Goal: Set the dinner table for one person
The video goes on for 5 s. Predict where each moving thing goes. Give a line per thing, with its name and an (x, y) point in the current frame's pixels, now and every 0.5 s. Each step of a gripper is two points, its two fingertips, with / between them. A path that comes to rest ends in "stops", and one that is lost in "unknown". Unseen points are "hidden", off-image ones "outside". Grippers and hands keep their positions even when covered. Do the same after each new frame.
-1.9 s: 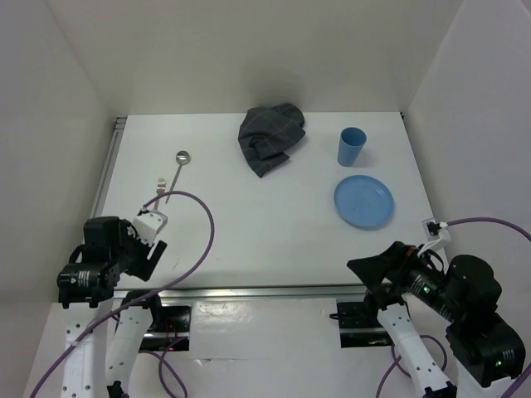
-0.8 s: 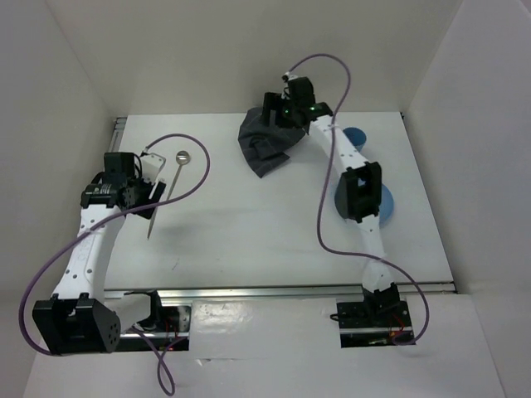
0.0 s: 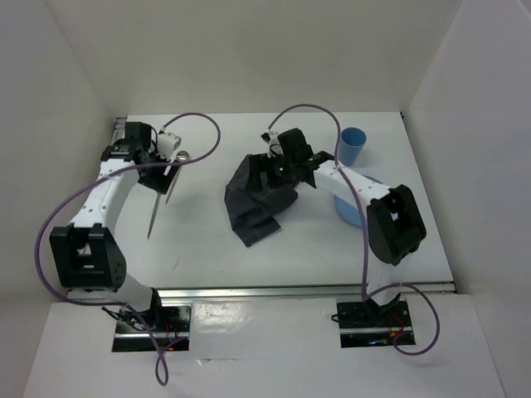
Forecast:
dark checked cloth placemat: (258, 198) (260, 199) (260, 197) (236, 179) (231, 198) (236, 215) (236, 215) (236, 215) (243, 208) (258, 172) (253, 179)
robot's left gripper: (147, 180)/(167, 190) (212, 200)/(228, 212) (229, 209)/(229, 209) (226, 151)/(226, 151) (224, 230)/(230, 249) (190, 215)/(205, 230) (170, 188)/(192, 191) (192, 200)/(200, 199) (192, 193)/(192, 193) (185, 183)/(185, 183) (185, 195)/(185, 195)
robot's right gripper: (247, 189)/(267, 185) (275, 189)/(298, 193) (278, 210)/(286, 212) (296, 186)/(315, 192) (314, 171)/(338, 180) (285, 187)/(308, 191) (270, 196)/(291, 200) (270, 199)/(288, 204) (290, 200)/(290, 200) (297, 124)/(309, 127) (295, 179)/(319, 182)

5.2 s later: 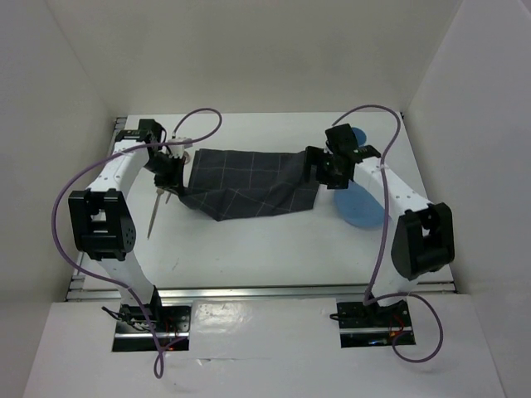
dark checked cloth placemat: (251, 182) (243, 182) (241, 190) (261, 212) (262, 214) (262, 214) (261, 199) (256, 143) (242, 141) (249, 194) (253, 201)
robot's left gripper: (184, 196)/(184, 196) (181, 192)/(181, 192) (145, 163)/(145, 163) (179, 195)/(179, 195) (185, 205)/(185, 205) (185, 204)/(185, 204) (182, 203)/(182, 203) (174, 119)/(174, 119) (169, 146)/(169, 146) (172, 228)/(175, 229) (165, 212)/(175, 217)
robot's right gripper: (301, 183)/(326, 188) (293, 196)/(300, 197) (303, 156)/(303, 156) (294, 176)/(310, 179) (303, 199)/(318, 202) (297, 221)/(308, 225) (300, 218)/(300, 218) (304, 102)/(304, 102) (313, 146)/(313, 146) (322, 223)/(322, 223) (319, 211)/(330, 215)

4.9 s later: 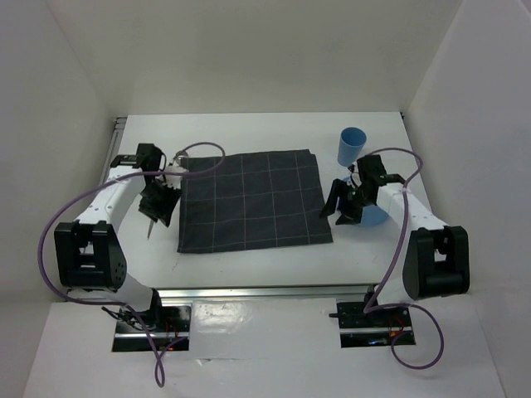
blue plate: (363, 201) (363, 201) (363, 201) (363, 201) (363, 201) (363, 201) (358, 191) (371, 142) (269, 188) (259, 211) (259, 213)
robot's left gripper: (159, 221)/(169, 225) (199, 213)/(206, 219) (202, 218)/(208, 224) (203, 218)/(209, 224) (204, 216)/(211, 222) (206, 208)/(213, 215) (190, 188)/(201, 197) (142, 188)/(159, 192) (143, 193)/(159, 196) (142, 194)/(158, 196) (149, 170)/(167, 175)
robot's right gripper: (320, 216)/(335, 222) (301, 214)/(301, 214) (309, 220)/(309, 220) (311, 221)/(311, 221) (317, 202)/(341, 213) (369, 211)/(383, 235) (373, 214)/(373, 214) (394, 179)/(394, 179) (284, 174)/(284, 174) (284, 205)/(284, 205) (277, 200)/(292, 199)

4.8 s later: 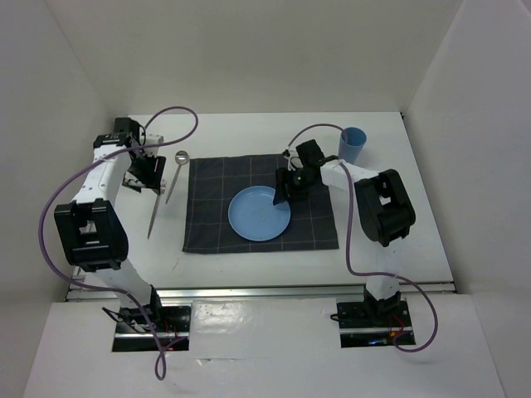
metal spoon: (177, 173) (177, 173) (177, 174) (176, 172) (167, 157) (196, 164) (202, 163) (225, 160) (287, 168) (304, 200) (308, 203)
robot's left gripper: (142, 190)/(159, 193) (172, 164)/(182, 168) (173, 174)/(182, 178) (179, 177)/(179, 177) (162, 151)/(162, 151) (198, 165)/(198, 165) (199, 163)/(199, 163) (186, 144)/(199, 143) (142, 169)/(156, 165) (142, 168)/(155, 165) (136, 169)/(149, 165)
robot's right gripper: (274, 203)/(288, 202) (281, 187)/(297, 186) (284, 182)/(301, 181) (286, 178)/(304, 176) (243, 184)/(258, 178) (199, 184)/(211, 180) (196, 186)/(199, 185) (223, 181)/(223, 181) (297, 211)/(297, 211) (304, 217)/(304, 217) (305, 220)/(308, 223)

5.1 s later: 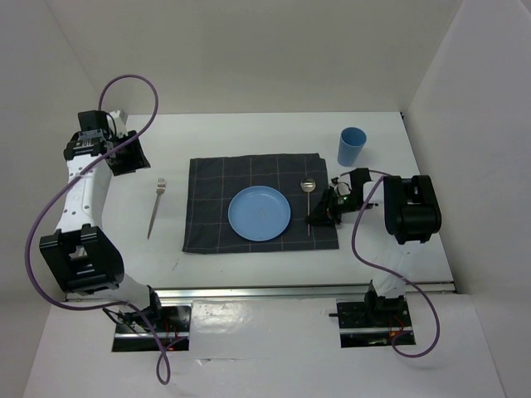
metal fork: (156, 206) (156, 206) (156, 206) (157, 206) (167, 196) (197, 202) (211, 208) stops
blue cup: (351, 147) (351, 147) (351, 147) (351, 147) (351, 147) (351, 147) (351, 147) (351, 147) (351, 147) (352, 143) (306, 140)
robot's left gripper: (135, 169)/(149, 165) (133, 169)/(147, 165) (148, 199)/(165, 202) (155, 208)/(155, 208) (164, 198)/(164, 198) (207, 199)/(207, 199) (212, 209)/(212, 209) (200, 204)/(219, 203) (184, 175)/(205, 177) (168, 174)/(190, 174) (166, 176)/(187, 176)
robot's right gripper: (306, 219)/(309, 222) (305, 216)/(309, 219) (310, 209)/(318, 212) (313, 203)/(322, 207) (314, 199)/(323, 202) (315, 198)/(325, 201) (316, 196)/(327, 200) (316, 181)/(340, 190) (356, 128)/(379, 140) (361, 147)/(363, 147) (305, 126)/(307, 126)

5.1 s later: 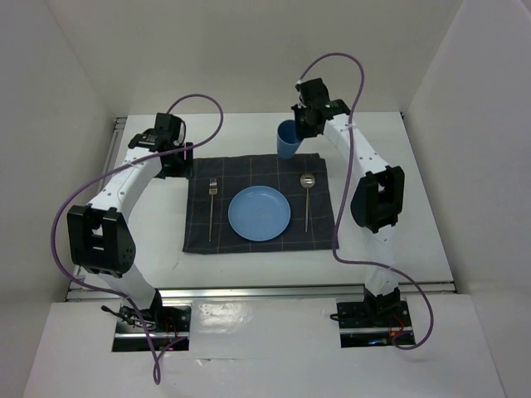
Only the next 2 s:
blue cup: (289, 139) (291, 159) stops
robot's left gripper: (166, 177)/(187, 177) (167, 176)/(188, 176) (167, 175)/(188, 176) (158, 182)/(179, 182) (129, 194)/(152, 194)
robot's right gripper: (300, 137)/(301, 137) (298, 156)/(304, 156) (303, 129)/(330, 128) (357, 176)/(384, 189) (378, 199)/(404, 222)

